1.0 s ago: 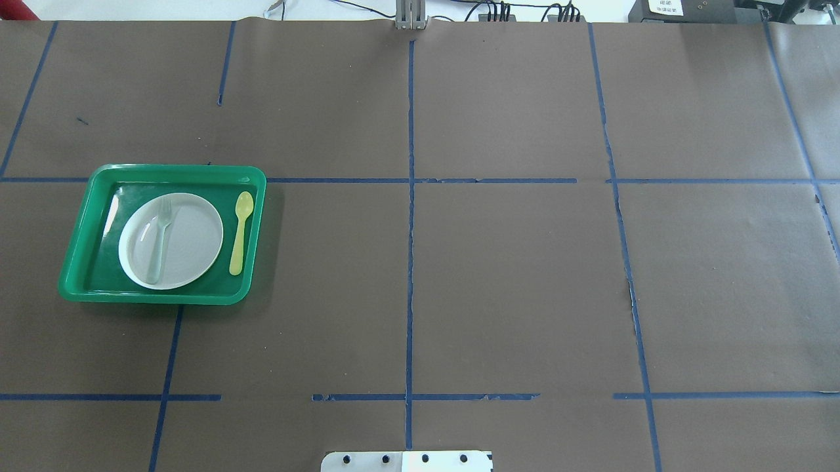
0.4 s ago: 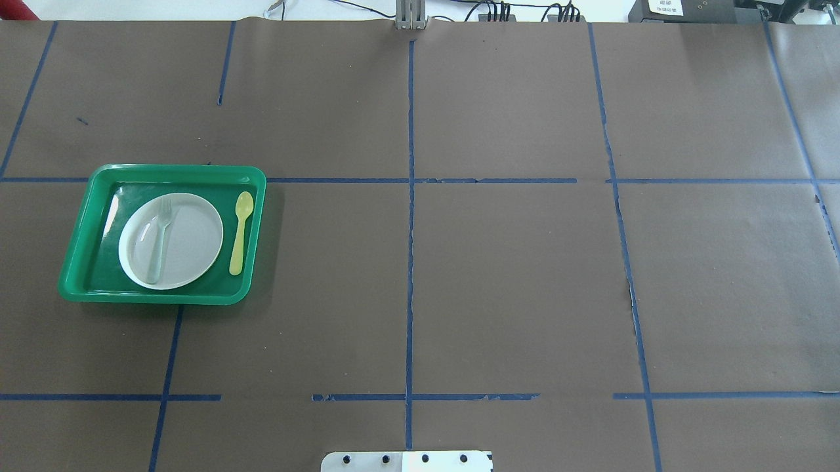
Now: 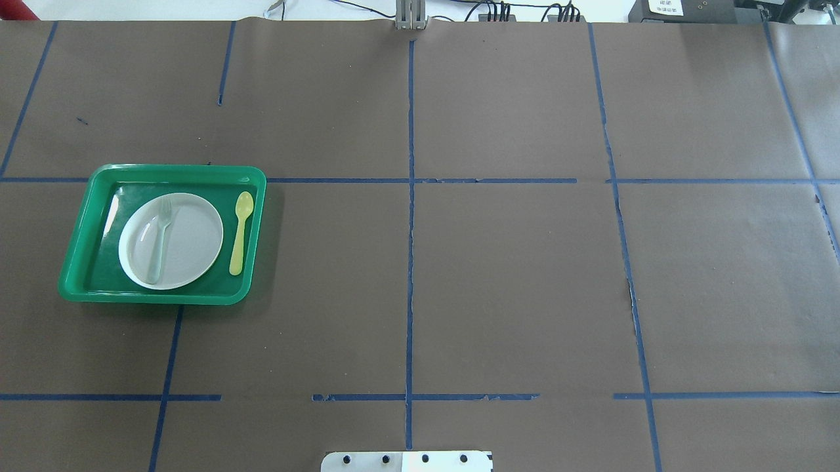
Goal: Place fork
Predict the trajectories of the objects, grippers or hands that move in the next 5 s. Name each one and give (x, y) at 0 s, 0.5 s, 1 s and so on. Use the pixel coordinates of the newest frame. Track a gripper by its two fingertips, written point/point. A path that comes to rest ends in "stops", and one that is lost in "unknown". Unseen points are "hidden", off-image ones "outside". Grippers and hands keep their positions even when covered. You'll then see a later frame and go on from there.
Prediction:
pale green plastic fork: (160, 241) (160, 241) (160, 241) (160, 241) (160, 241) (160, 241) (157, 240) (138, 235) (122, 230) (114, 226) (107, 222)
robot's left gripper: outside outside (65, 211)/(116, 211) (114, 228)/(162, 226) (136, 233)/(179, 232) (144, 237)/(172, 236) (154, 238)/(164, 238) (152, 233)/(160, 233) (104, 221)/(111, 222) (93, 219)/(100, 220) (93, 218)/(101, 219)

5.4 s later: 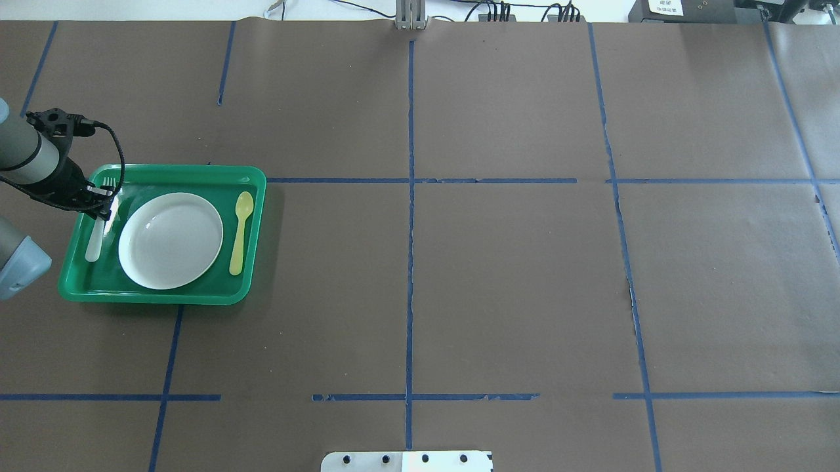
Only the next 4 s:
robot's left gripper: (99, 214)/(107, 215) (96, 213)/(111, 215) (72, 194)/(117, 199) outside/(41, 172) outside outside outside stops

